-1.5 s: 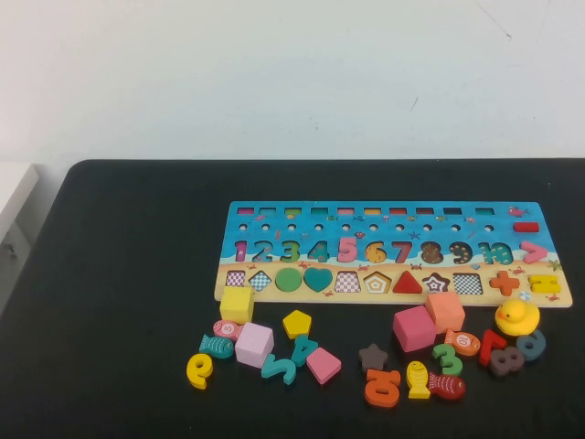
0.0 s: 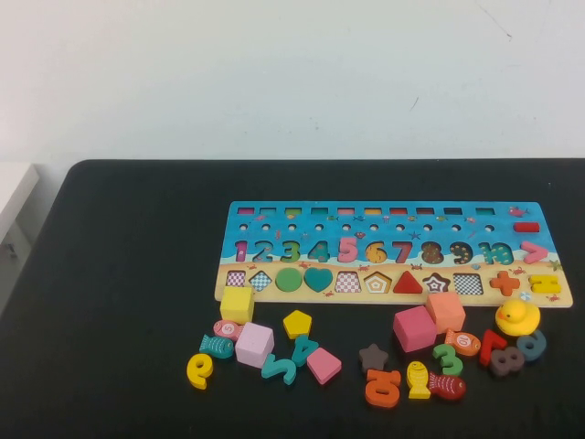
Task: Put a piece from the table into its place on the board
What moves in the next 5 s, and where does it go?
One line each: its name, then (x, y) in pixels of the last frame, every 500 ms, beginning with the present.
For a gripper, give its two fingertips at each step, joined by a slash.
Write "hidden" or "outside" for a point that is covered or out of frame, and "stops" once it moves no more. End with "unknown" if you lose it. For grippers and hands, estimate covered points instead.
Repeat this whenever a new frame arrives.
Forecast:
yellow pentagon piece: (297, 325) (297, 325) (297, 325) (297, 325) (297, 325) (297, 325) (297, 325) (297, 325) (298, 326) (312, 302) (346, 274)
robot's left gripper: outside outside outside outside (140, 234)/(140, 234) (333, 256)/(333, 256) (311, 277)/(346, 285) (312, 304)/(353, 311) (313, 313)/(346, 319) (323, 314)/(349, 319) (368, 250)/(394, 253)

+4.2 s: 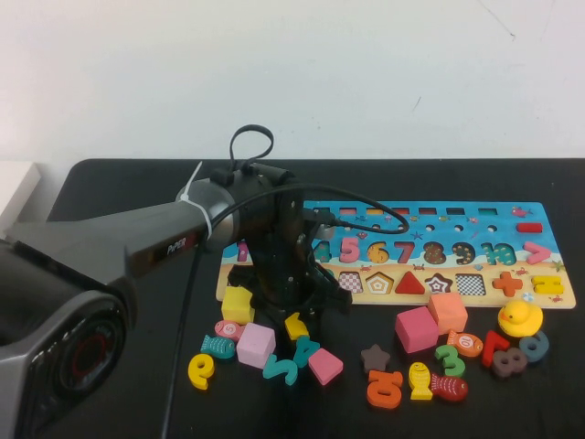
yellow pentagon piece: (298, 327) (322, 286) (362, 266) (395, 271) (384, 278) (379, 281) stops
robot's left gripper: (315, 316)/(341, 321) (340, 277)/(366, 281) (381, 253)/(408, 258) (420, 259)/(447, 267) (402, 270)/(427, 279) (401, 270)/(426, 279) (400, 272)/(426, 281) (389, 268)/(427, 283) (403, 246)/(432, 258) (419, 272)/(420, 272) (373, 143)/(373, 143)

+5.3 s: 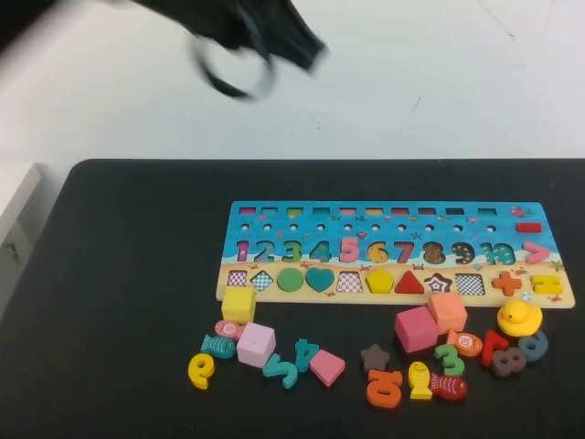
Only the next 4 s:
robot's left gripper: outside (123, 128)/(123, 128) (98, 381)/(98, 381) (66, 379)/(66, 379) outside outside outside stops

